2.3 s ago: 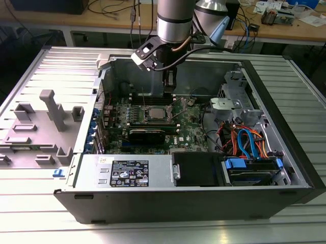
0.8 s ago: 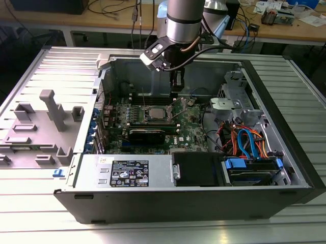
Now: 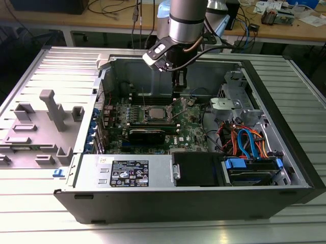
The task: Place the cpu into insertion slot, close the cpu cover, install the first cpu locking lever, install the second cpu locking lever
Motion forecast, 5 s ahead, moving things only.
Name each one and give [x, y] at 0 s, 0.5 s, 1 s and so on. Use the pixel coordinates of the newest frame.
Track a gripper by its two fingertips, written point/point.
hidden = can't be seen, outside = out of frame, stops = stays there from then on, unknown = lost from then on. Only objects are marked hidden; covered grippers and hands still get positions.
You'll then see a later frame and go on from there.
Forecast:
gripper: [175, 97]/[175, 97] [176, 97]/[176, 97] [178, 97]/[178, 97] [179, 97]/[179, 97] [179, 97]/[179, 97] [180, 97]/[180, 97] [180, 97]/[180, 97] [181, 97]/[181, 97] stops

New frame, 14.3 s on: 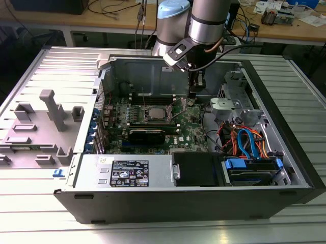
gripper: [191, 97]/[191, 97] [191, 97]/[191, 97] [191, 97]/[191, 97] [191, 100]/[191, 100] [191, 102]/[191, 102] [191, 103]/[191, 103] [191, 103]/[191, 103] [190, 103]/[190, 103] [189, 103]/[189, 103] stops

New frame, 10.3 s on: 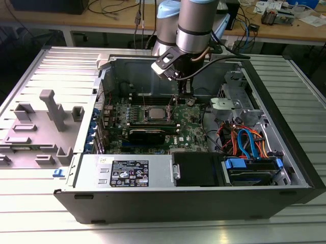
metal CPU socket cover: [172, 106] [172, 106] [172, 106] [171, 106] [171, 106] [170, 106] [169, 106] [165, 108] [160, 111] [157, 112] [157, 112]
gripper: [181, 103]/[181, 103] [181, 103]/[181, 103] [180, 103]/[180, 103] [179, 103]/[179, 103] [178, 103]/[178, 103] [177, 103]/[177, 103] [176, 103]/[176, 103] [175, 103]/[175, 103] [174, 103]/[174, 103] [174, 103]/[174, 103] [171, 103]/[171, 103]

